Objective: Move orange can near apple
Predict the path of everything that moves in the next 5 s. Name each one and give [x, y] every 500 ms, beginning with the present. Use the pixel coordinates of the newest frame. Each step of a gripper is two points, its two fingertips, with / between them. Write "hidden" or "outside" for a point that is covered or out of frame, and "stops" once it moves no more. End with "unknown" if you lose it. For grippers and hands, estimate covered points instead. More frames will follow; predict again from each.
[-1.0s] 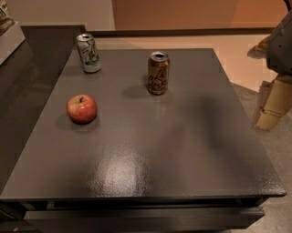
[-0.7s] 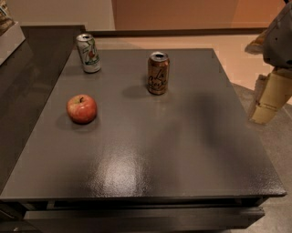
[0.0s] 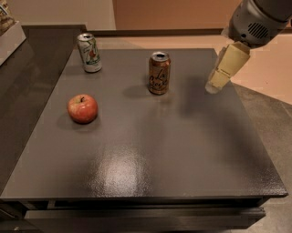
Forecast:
orange La Croix can: [158, 73] [158, 73] [158, 73] [158, 73] [158, 71] [157, 68] [155, 63] [141, 61] [127, 65] [122, 73] [119, 79]
robot gripper: [210, 90]/[216, 42] [182, 76]/[191, 46] [166, 73]/[173, 51] [157, 74]/[163, 55] [156, 74]/[161, 59] [154, 72]/[158, 59] [152, 66]/[156, 52] [139, 65]/[142, 50] [125, 69]/[128, 54] [121, 77]/[123, 62] [118, 83]/[120, 68]

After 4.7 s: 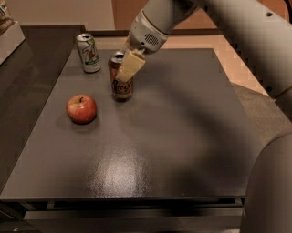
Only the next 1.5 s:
orange La Croix can: [121, 76] [117, 81] [115, 84] [114, 85]
robot gripper: [120, 79]/[122, 64] [117, 84]/[119, 70] [114, 87]/[117, 72] [113, 89]/[115, 73]

